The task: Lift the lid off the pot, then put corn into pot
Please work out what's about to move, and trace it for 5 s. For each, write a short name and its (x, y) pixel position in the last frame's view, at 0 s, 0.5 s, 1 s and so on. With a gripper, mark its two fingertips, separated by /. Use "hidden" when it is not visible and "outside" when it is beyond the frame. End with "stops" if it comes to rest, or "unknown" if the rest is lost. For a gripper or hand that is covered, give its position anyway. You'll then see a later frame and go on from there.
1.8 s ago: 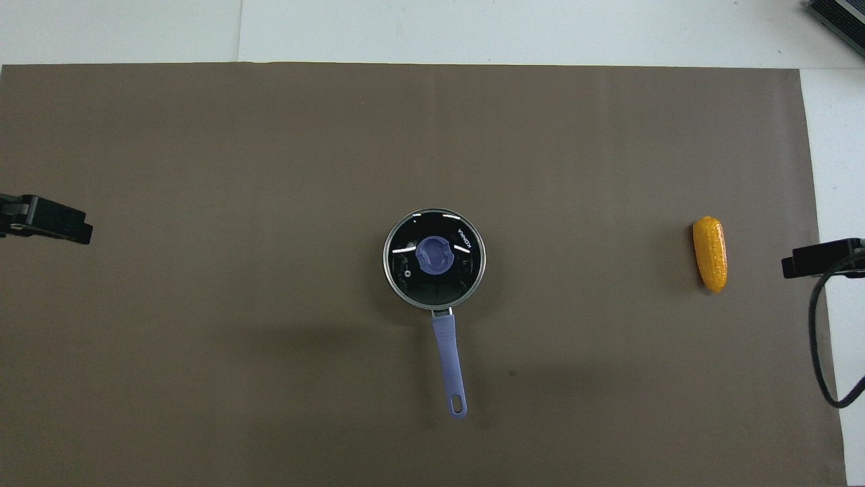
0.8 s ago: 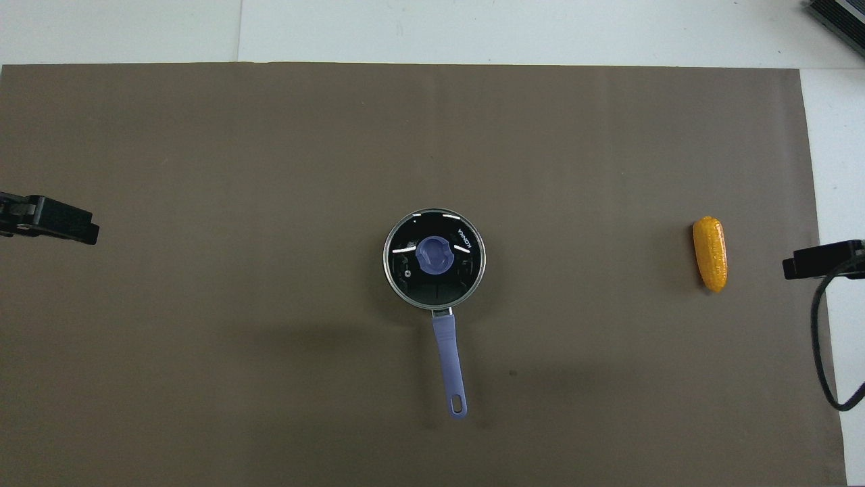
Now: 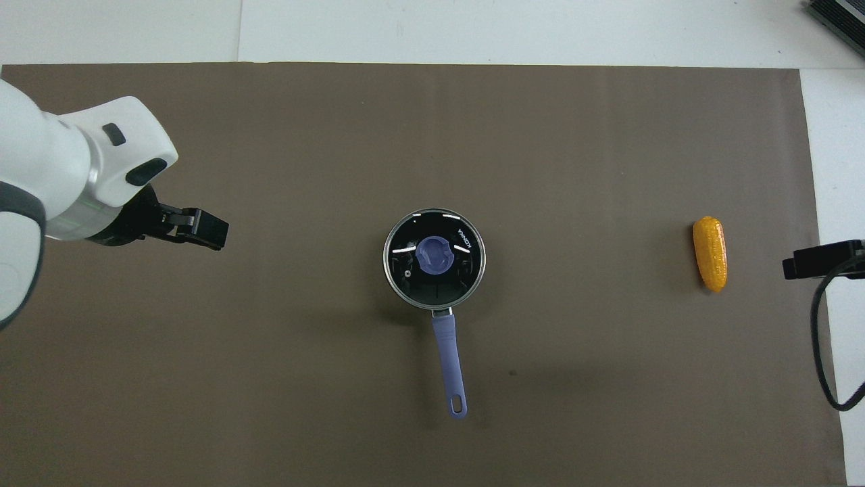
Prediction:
glass lid with blue knob: (434, 258) (434, 258) (434, 258) (434, 258) (434, 258) (434, 258) (434, 258) (424, 243) (400, 222) (311, 199) (209, 200)
yellow corn cob: (710, 253) (710, 253) (710, 253) (710, 253) (710, 253) (710, 253) (710, 253) (712, 248) (720, 241) (734, 228) (643, 227)
robot's left gripper: (221, 240)/(151, 231) (317, 259)/(252, 253) (402, 282)/(343, 281) (441, 267)/(385, 270) (458, 260)/(404, 265) (465, 263)/(414, 268) (454, 264)/(422, 268) (440, 243)/(407, 248) (387, 215)/(351, 219) (291, 200)/(253, 201) (204, 210)/(165, 208)
robot's right gripper: outside/(791, 270) outside/(796, 273) outside/(789, 248) (763, 192)/(702, 197) (738, 206)/(687, 208) (730, 232)/(683, 232) (721, 238)/(684, 238) (710, 238)/(691, 238) (744, 212)/(721, 213) (743, 209)/(717, 210) (633, 219)/(607, 221)

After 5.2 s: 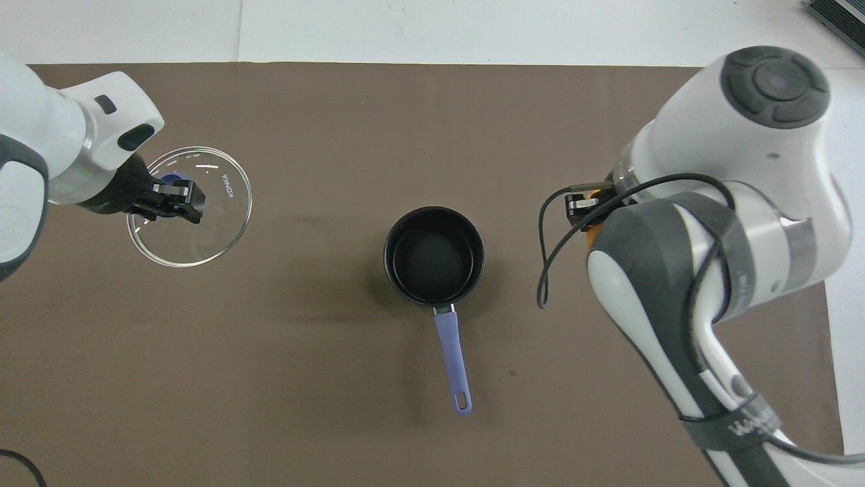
glass lid with blue knob: (189, 206) (146, 241) (157, 254) (172, 268) stops
yellow corn cob: (603, 227) (489, 246) hidden hidden hidden hidden hidden hidden (435, 261) stops
robot's left gripper: (185, 223)/(147, 221) (149, 251)/(113, 248) (162, 263)/(131, 260) (177, 279)/(149, 276) (174, 264)/(124, 259) (177, 233)/(121, 231) (162, 218)/(98, 213) (126, 222)/(56, 214) (123, 222)/(53, 211) (121, 223)/(51, 213) (118, 229)/(47, 219)
robot's right gripper: (581, 225)/(557, 226) (500, 233)/(477, 233) (445, 239)/(424, 240) (448, 239)/(427, 240) (448, 245)/(428, 247) (448, 250)/(428, 253) (455, 247)/(424, 251) (477, 228)/(425, 232) (588, 195)/(528, 188) (712, 202)/(642, 195) (794, 231)/(715, 221)

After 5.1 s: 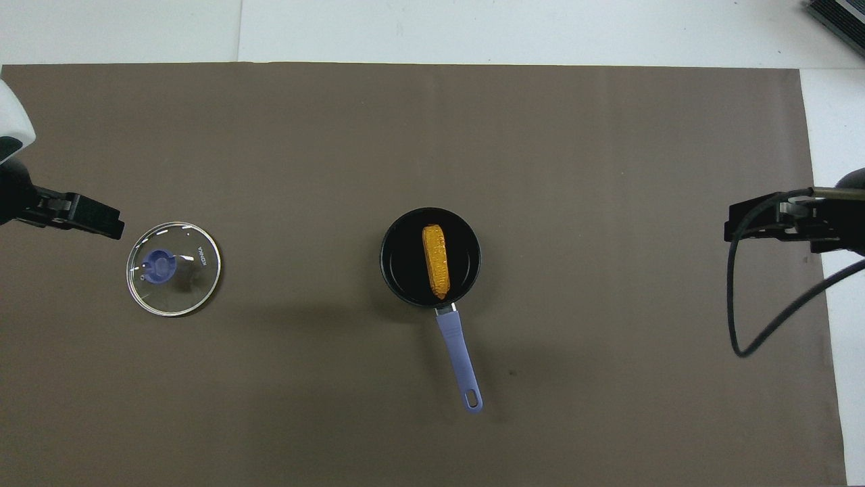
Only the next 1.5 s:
robot's right gripper: (810, 241)/(728, 231) (858, 244)/(775, 236) outside/(794, 245) outside/(795, 245)

